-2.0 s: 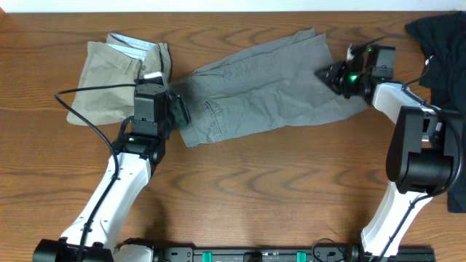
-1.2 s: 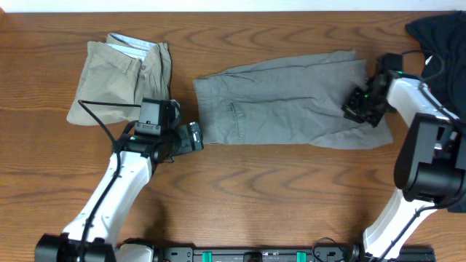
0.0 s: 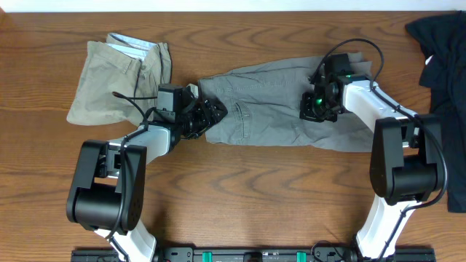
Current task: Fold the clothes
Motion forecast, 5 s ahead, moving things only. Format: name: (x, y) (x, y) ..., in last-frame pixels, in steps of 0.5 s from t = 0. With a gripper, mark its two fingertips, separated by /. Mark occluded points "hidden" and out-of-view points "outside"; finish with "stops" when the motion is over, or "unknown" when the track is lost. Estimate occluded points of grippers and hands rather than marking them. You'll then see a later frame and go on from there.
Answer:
grey shorts: (297, 104) (297, 104) (279, 116) (260, 123) (233, 114) (248, 121) (259, 127) (259, 127) (261, 129) (268, 136) (268, 136)
robot's left gripper: (212, 120)/(226, 111) (219, 119)/(230, 113) (222, 127)/(222, 127) (181, 128)/(182, 128) (184, 93)/(185, 93) (237, 102)/(237, 103) (262, 118)/(278, 128) (229, 108)/(243, 114) (217, 121)/(232, 125) (211, 123)/(240, 129) (219, 131)/(246, 128)
robot's right gripper: (301, 116)/(301, 116) (301, 116)/(301, 116) (300, 117)/(300, 117) (321, 89)/(321, 89) (328, 81)/(328, 81) (329, 81)/(329, 81) (329, 82)/(329, 82) (311, 86)/(311, 86) (279, 135)/(279, 135) (294, 155)/(294, 155) (293, 153)/(293, 153)

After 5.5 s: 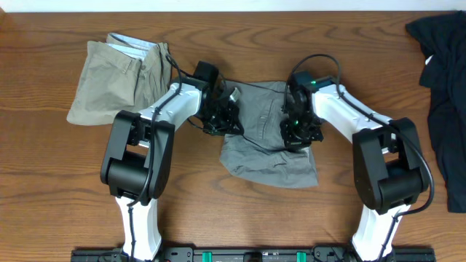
grey shorts: (268, 136) (203, 104) (138, 71) (135, 67) (134, 86) (132, 94) (131, 95) (131, 96) (128, 96) stops
folded khaki shorts: (122, 84) (122, 88) (121, 91) (122, 92) (121, 97) stops
robot's left gripper: (242, 131)/(243, 131) (188, 49)/(188, 49) (118, 89)/(118, 88) (113, 68)/(113, 67) (111, 100)/(114, 95) (105, 137)/(122, 113) (94, 99)/(96, 97) (129, 124)/(136, 121) (100, 93)/(129, 86) (88, 110)/(134, 106) (89, 110)/(134, 106)
robot's right gripper: (289, 147)/(289, 147) (300, 88)/(302, 88) (301, 93)/(302, 93) (301, 93)/(302, 93) (301, 93)/(302, 93) (301, 94)/(302, 94) (298, 85)/(303, 85) (297, 84)/(303, 84) (303, 70)/(309, 69) (316, 76)/(358, 59) (322, 102)/(364, 85)

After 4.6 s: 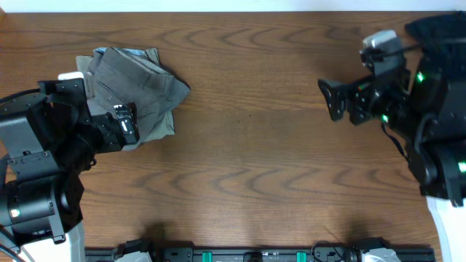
robot's left gripper: (88, 110)/(134, 106) (89, 110)/(134, 106) (88, 110)/(134, 106) (89, 111)/(134, 106) (89, 111)/(134, 106) (89, 111)/(134, 106) (89, 111)/(134, 106) (89, 111)/(134, 106) (100, 92)/(147, 95) (110, 125)/(155, 128) (121, 148)/(162, 151)
robot's right gripper: (320, 82)/(363, 64) (322, 105)/(364, 88) (328, 99)/(374, 80) (335, 148)/(382, 130) (324, 155)/(367, 138) (314, 158)/(351, 143) stops

